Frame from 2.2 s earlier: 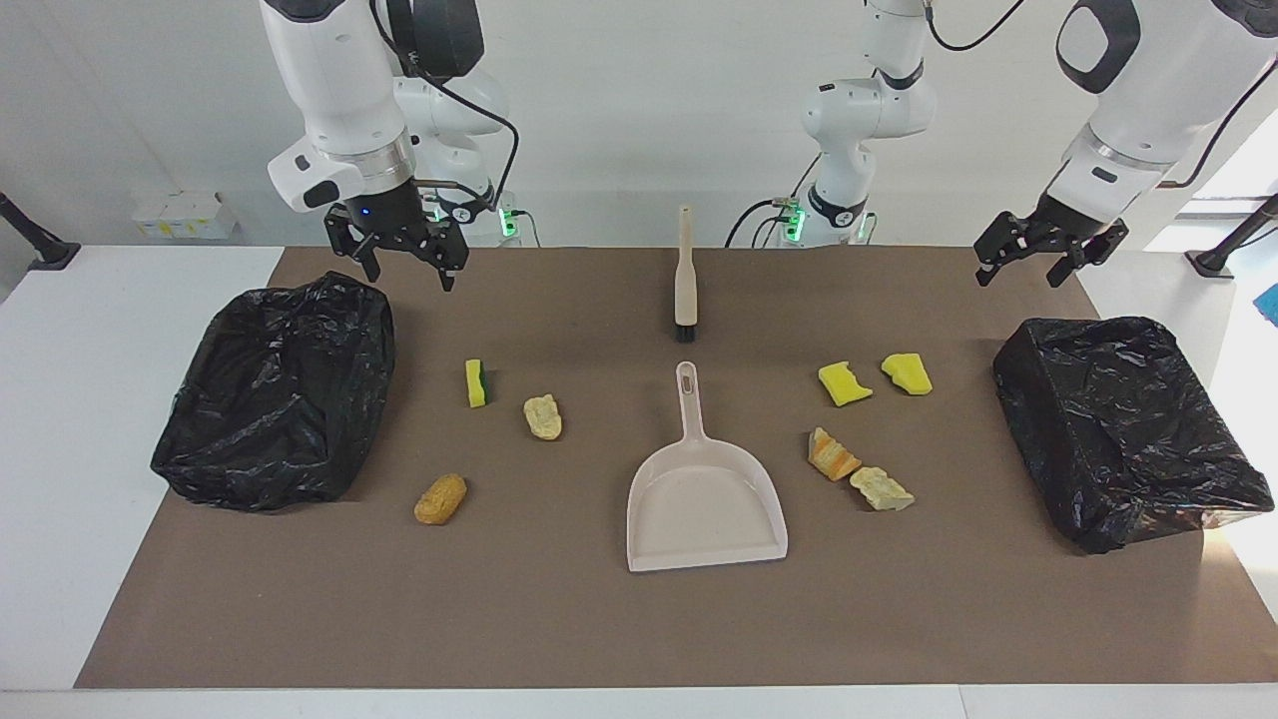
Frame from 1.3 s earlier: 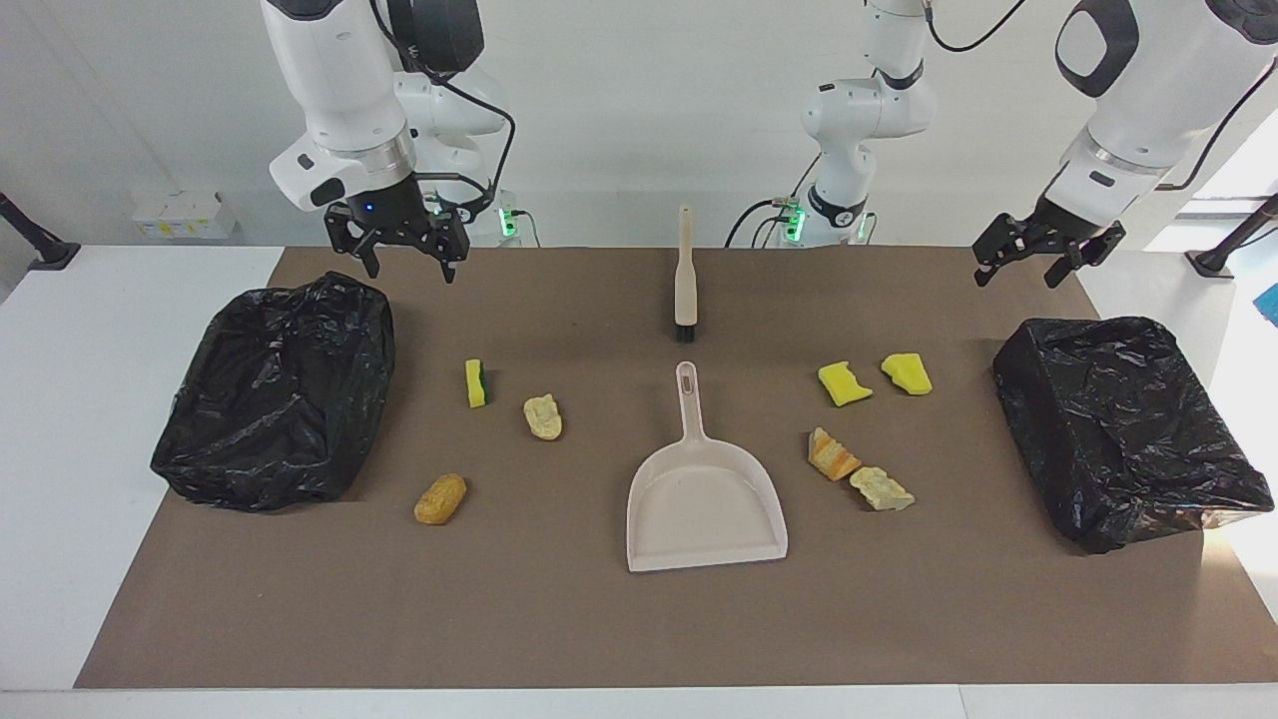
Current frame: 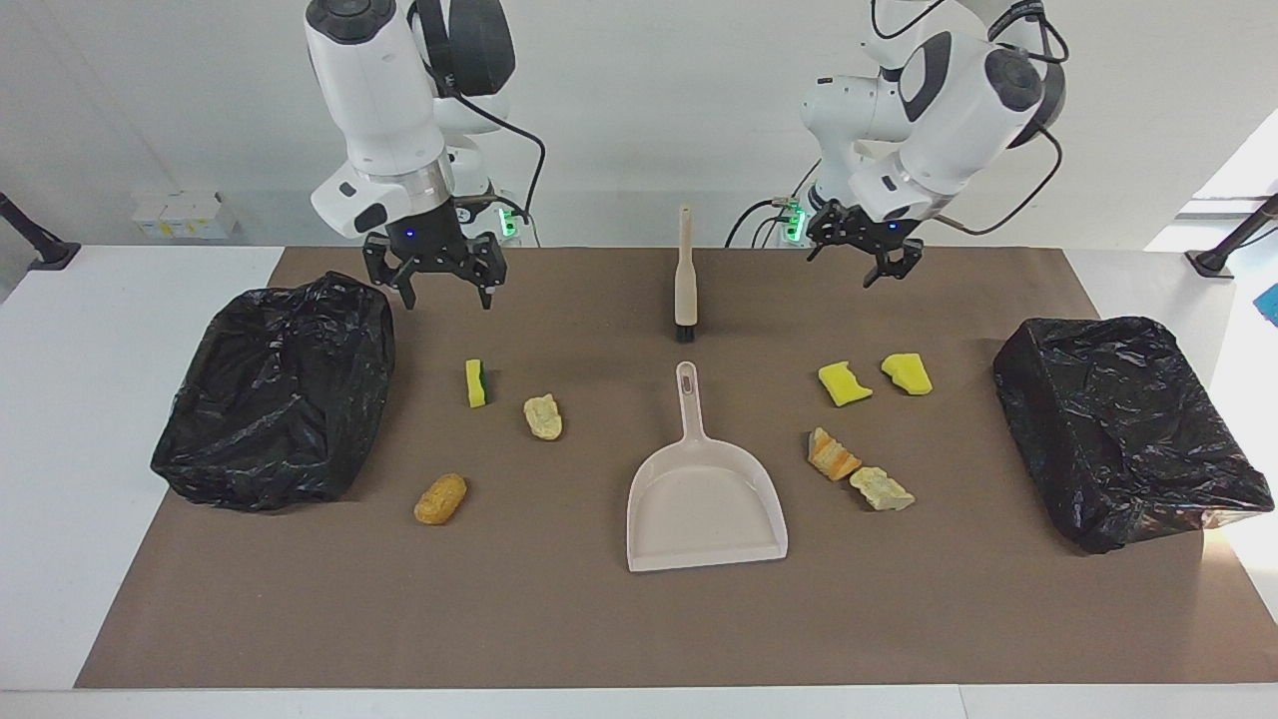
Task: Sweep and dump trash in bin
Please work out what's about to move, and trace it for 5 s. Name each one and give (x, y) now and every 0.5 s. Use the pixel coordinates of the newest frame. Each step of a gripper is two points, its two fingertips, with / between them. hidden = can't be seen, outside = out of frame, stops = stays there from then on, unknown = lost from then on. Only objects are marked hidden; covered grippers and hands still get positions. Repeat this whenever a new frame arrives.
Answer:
beige dustpan: (705, 495) (705, 495) (705, 495) (705, 495) (705, 495) (698, 501) (689, 508) (681, 503) (671, 479) (663, 474) (665, 455)
beige hand brush: (685, 282) (685, 282) hidden hidden hidden hidden (811, 308) (905, 327) (913, 322) (852, 340) (837, 366)
yellow sponge piece: (843, 383) (843, 383) (843, 383) (843, 383) (843, 383) (843, 383) (843, 383) (843, 383) (843, 384) (840, 388) (819, 411)
yellow sponge piece: (907, 373) (907, 373) (907, 373) (907, 373) (907, 373) (907, 373) (907, 373) (907, 373) (905, 376) (884, 393) (860, 423)
robot's left gripper: (817, 258)/(869, 282) (725, 258)/(773, 277) (669, 237)/(713, 249) (663, 235)/(701, 244) (678, 247)/(690, 250) (707, 251)/(721, 252) (782, 264)/(796, 261) (874, 292)/(885, 285) (872, 293)/(882, 285) (805, 323)/(811, 313) (775, 359)/(781, 348)
robot's right gripper: (412, 302)/(482, 303) (523, 357)/(588, 357) (627, 399)/(689, 398) (670, 412)/(725, 407) (668, 418)/(712, 414) (678, 421)/(696, 419) (653, 427)/(673, 424) (608, 446)/(622, 434) (586, 468)/(590, 452) (577, 482)/(576, 465) (588, 469)/(583, 453)

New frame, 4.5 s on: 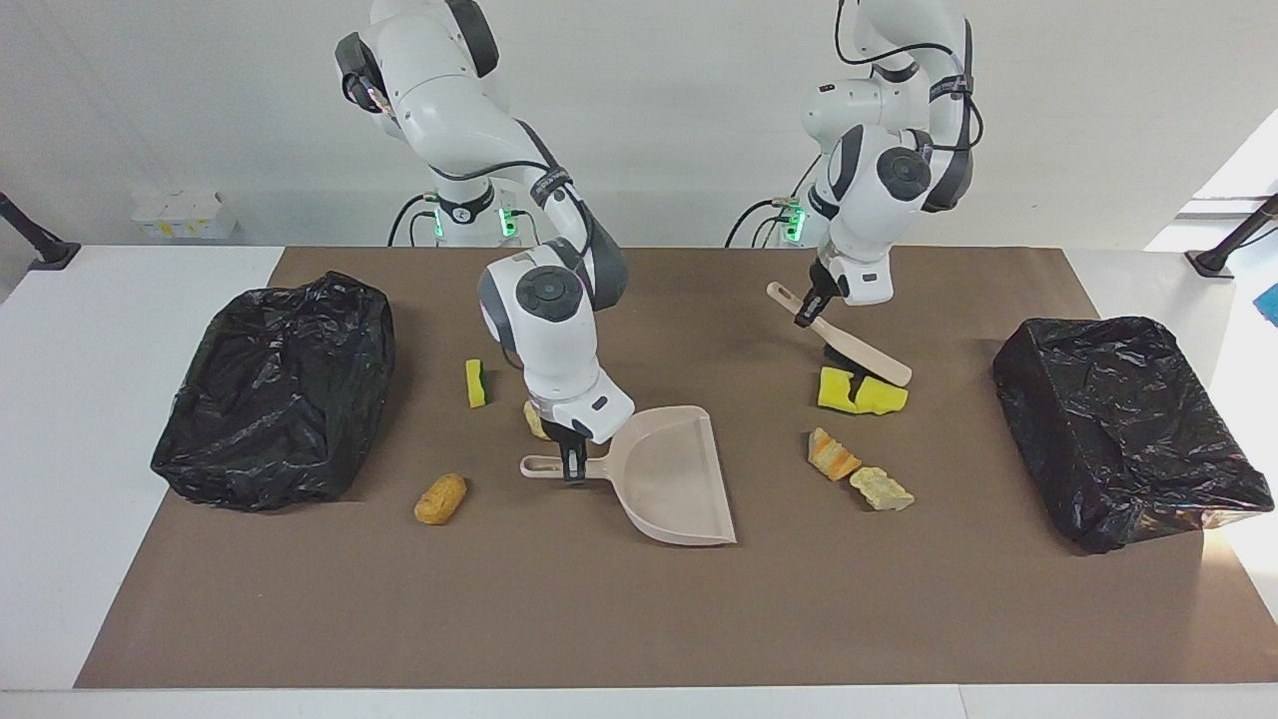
beige dustpan: (663, 473) (666, 454) (662, 445) (657, 452) (658, 456) (659, 454) (663, 443) stops
beige hand brush: (847, 342) (836, 368) (868, 393) (906, 414) (885, 427) (823, 423) (859, 413) (853, 425) (762, 418) (743, 406) (803, 430)
yellow sponge piece: (839, 389) (818, 413) (807, 424) (807, 423) (807, 423) (784, 416) (782, 414) (783, 413) (752, 397) stops
yellow sponge piece: (881, 395) (859, 425) (863, 445) (881, 451) (863, 455) (803, 452) (809, 454) (810, 457) (754, 491) (731, 491) (728, 489)
orange striped bread piece: (831, 453) (826, 465) (823, 471) (823, 471) (813, 470) (759, 468) (754, 466) (755, 465) (713, 472) (690, 473) (685, 474)
pale crumpled food scrap: (881, 487) (881, 487) (880, 491) (878, 495) (860, 496) (799, 494) (797, 495) (799, 495) (783, 510) stops
robot's left gripper: (799, 326)/(805, 316) (774, 359)/(781, 349) (817, 358)/(827, 350) (882, 367)/(894, 364) (874, 384)/(888, 384) (795, 373)/(810, 372) (831, 362)/(845, 359) (828, 382)/(840, 378) (747, 376)/(761, 375) (707, 355)/(722, 356) (796, 370)/(811, 369)
robot's right gripper: (577, 483)/(576, 466) (590, 466)/(585, 450) (588, 450)/(585, 434) stops

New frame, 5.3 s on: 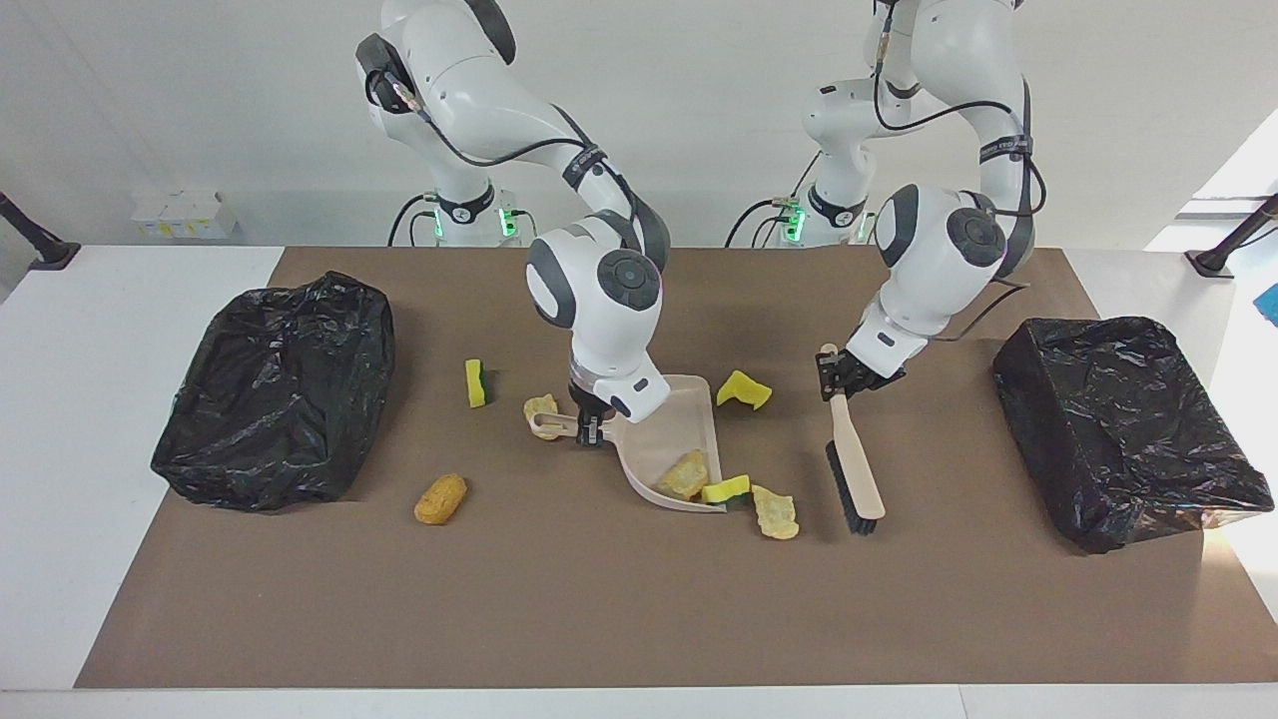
beige dustpan: (659, 441) (659, 441) (659, 441) (657, 440) (657, 439) (652, 441) (648, 443) (619, 453) (546, 415) (447, 352) (324, 314)
beige hand brush: (851, 451) (767, 438) (707, 395) (768, 360) (749, 361) (695, 367) (727, 388) (795, 402) (764, 368) (710, 325) (698, 318)
yellow sponge piece: (743, 391) (741, 390) (745, 391) (743, 391) (727, 391) (677, 401) (669, 403) (643, 409) (584, 376) (492, 315) (367, 280)
yellow sponge piece: (727, 489) (708, 476) (659, 419) (655, 419) (653, 421) (647, 425) (644, 427) (617, 431) (546, 391) (446, 325) (318, 290)
orange striped bread piece: (683, 475) (674, 475) (633, 445) (631, 447) (629, 449) (624, 453) (620, 455) (592, 461) (515, 421) (410, 354) (282, 317)
pale crumpled food scrap: (775, 513) (734, 484) (675, 441) (673, 440) (671, 441) (665, 443) (663, 445) (637, 451) (566, 415) (464, 350) (335, 314)
robot's left gripper: (826, 398)/(841, 398) (764, 393)/(778, 396) (705, 342)/(720, 344) (728, 323)/(740, 316) (720, 327)/(730, 320) (657, 331)/(670, 329) (679, 348)/(692, 344) (757, 360)/(771, 355) (734, 321)/(748, 318) (685, 283)/(698, 282) (675, 282)/(691, 281)
robot's right gripper: (582, 442)/(583, 425) (582, 442)/(583, 425) (582, 442)/(583, 425) (578, 447)/(577, 430) (578, 453)/(576, 436) (573, 457)/(571, 440) (570, 458)/(568, 441) (539, 458)/(539, 440) (459, 408)/(463, 391) (348, 336)/(357, 320) (221, 297)/(232, 281)

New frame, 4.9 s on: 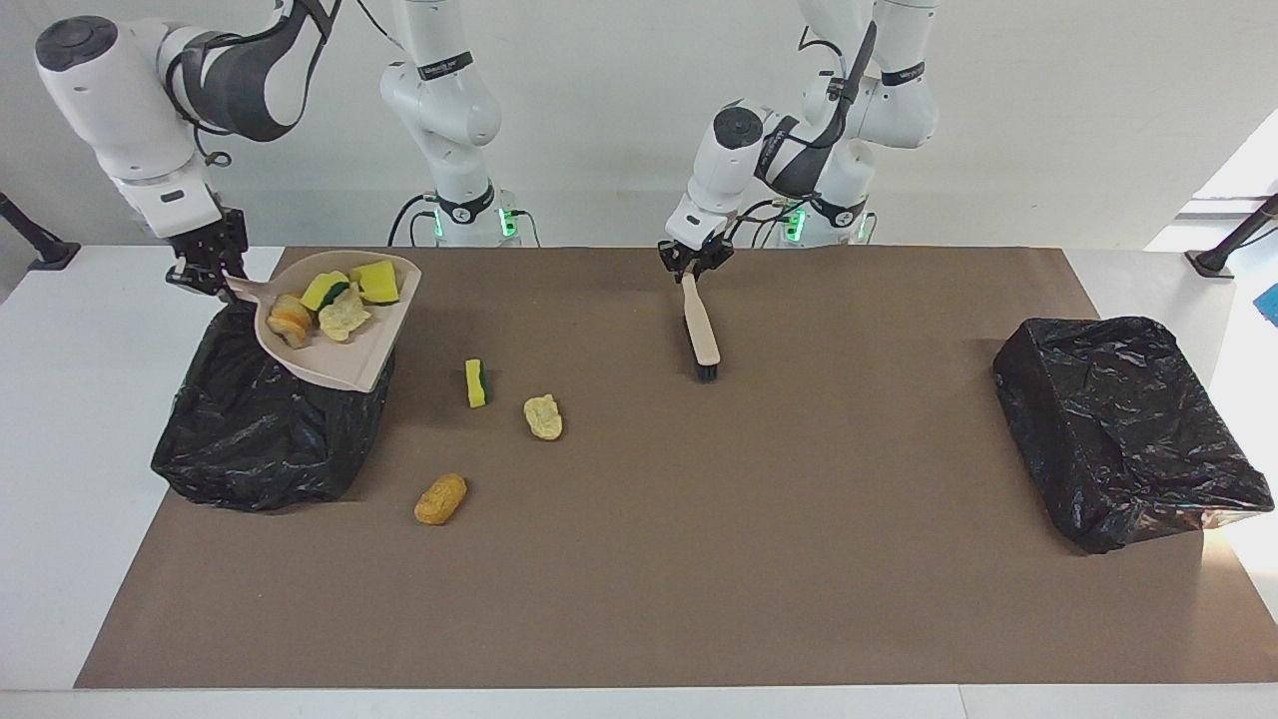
beige dustpan: (333, 316) (283, 308) (250, 308) (243, 315) (237, 325) (224, 320) (235, 322) (314, 353) (425, 399) (530, 450) (653, 483)
yellow sponge piece: (375, 282) (329, 277) (307, 285) (343, 318) (341, 320) (338, 320) (338, 320) hidden (338, 320) stops
yellow sponge piece: (326, 292) (283, 283) (260, 284) (289, 298) (330, 332) (335, 342) (335, 342) hidden (335, 342) stops
orange striped bread piece: (290, 320) (244, 307) (217, 303) (245, 315) (323, 370) stops
pale crumpled food scrap: (343, 316) (298, 308) (270, 310) (284, 324) (288, 330) hidden hidden hidden hidden hidden hidden
robot's left gripper: (675, 281)/(690, 281) (688, 298)/(730, 294) (762, 347)/(812, 343) (833, 374)/(890, 373) (909, 340)/(974, 344) (937, 330)/(1002, 333) (953, 333)/(1019, 335) (948, 335)/(1015, 338) (970, 314)/(1039, 313) (964, 286)/(1033, 284) (965, 287)/(1034, 284)
robot's right gripper: (236, 301)/(246, 286) (184, 283)/(194, 267) (142, 269)/(155, 255) (143, 269)/(155, 254) (141, 275)/(154, 260) (118, 260)/(133, 245) (124, 254)/(142, 240) (221, 278)/(242, 269) (383, 312)/(406, 308) (508, 364)/(529, 363) (648, 396)/(667, 397)

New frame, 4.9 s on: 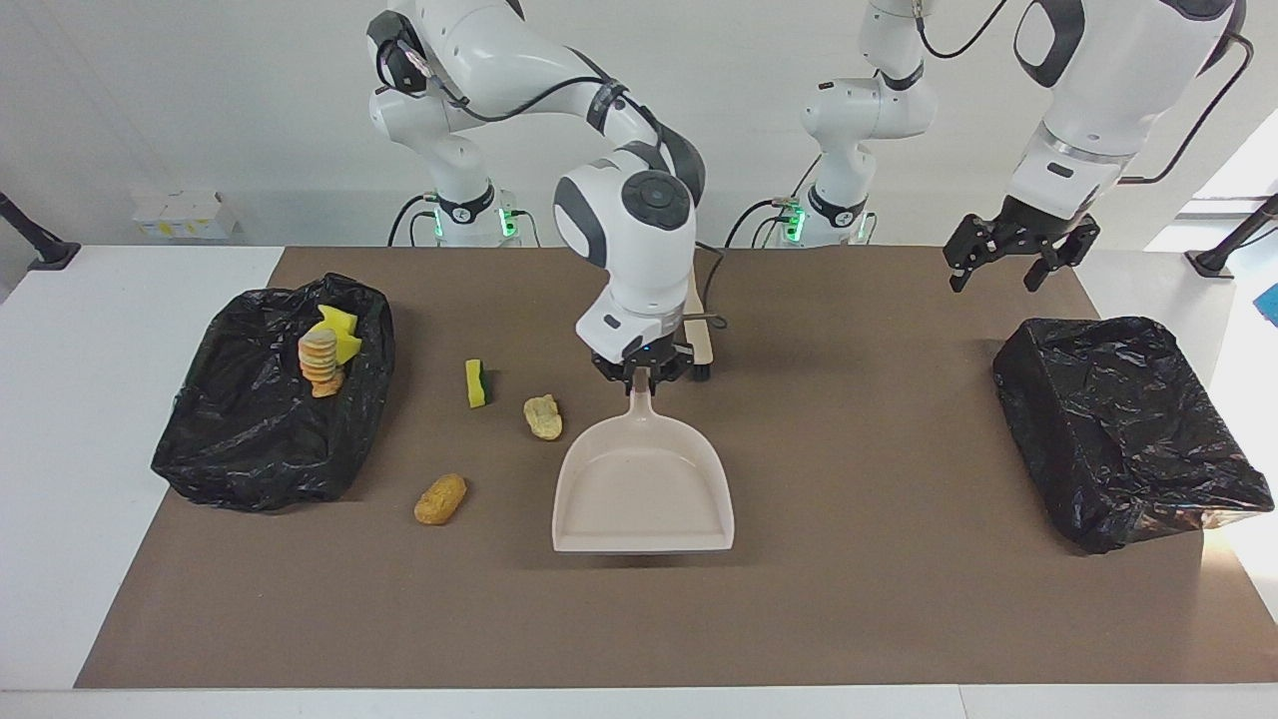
beige dustpan: (643, 481) (702, 489) (712, 483) stops
beige hand brush: (695, 318) hidden hidden hidden (695, 318) (695, 318) (695, 318) (695, 318) (695, 318) (695, 318) (646, 303)
robot's left gripper: (960, 286)/(1028, 285) (986, 287)/(1053, 283) (985, 287)/(1052, 283) (985, 287)/(1052, 283) (985, 287)/(1052, 283) (985, 287)/(1052, 283) (985, 287)/(1052, 283) (984, 287)/(1052, 283) (957, 290)/(1024, 290) (880, 342)/(945, 349) (799, 383)/(861, 394)
robot's right gripper: (630, 392)/(650, 393) (690, 406)/(708, 406) (703, 400)/(721, 400) (699, 399)/(724, 400) (703, 366)/(749, 370) (696, 268)/(749, 271) (661, 258)/(708, 259) (659, 260)/(705, 260) (662, 259)/(703, 257) (679, 262)/(691, 261) (647, 242)/(661, 242)

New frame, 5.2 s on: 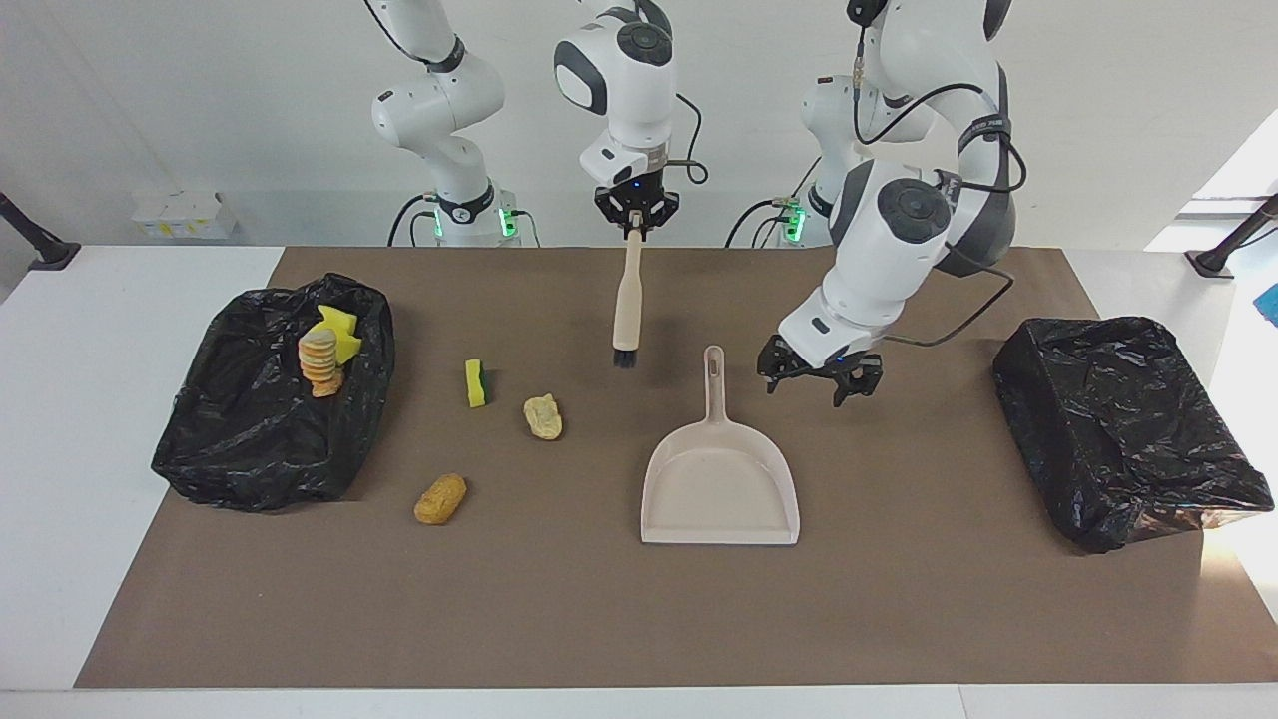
beige dustpan: (719, 479) (719, 479) (719, 479) (715, 479) (715, 483) (760, 502) (791, 501) (778, 465) (749, 431) (721, 404) (682, 396)
beige hand brush: (629, 298) (553, 318) (467, 335) (442, 343) (471, 351) (504, 357) (500, 394) (444, 467) (423, 487) (436, 478) (493, 439)
small golden bread roll: (439, 499) (439, 499) (439, 499) (439, 499) (439, 499) (439, 499) (439, 499) (439, 499) (451, 491) (471, 477) (527, 438)
robot's left gripper: (771, 390)/(832, 402) (704, 393)/(759, 405) (683, 382)/(729, 391) (690, 384)/(725, 388) (701, 387)/(719, 388) (761, 408)/(781, 411) (825, 400)/(846, 408) (848, 391)/(864, 406) (834, 374)/(843, 391) (807, 354)/(814, 370) (763, 353)/(771, 369)
robot's right gripper: (627, 238)/(641, 239) (572, 253)/(586, 257) (492, 266)/(506, 272) (457, 270)/(471, 275) (492, 282)/(506, 285) (529, 285)/(544, 288) (495, 310)/(511, 310) (404, 390)/(422, 385) (330, 444)/(347, 436) (375, 417)/(392, 411) (472, 358)/(488, 355)

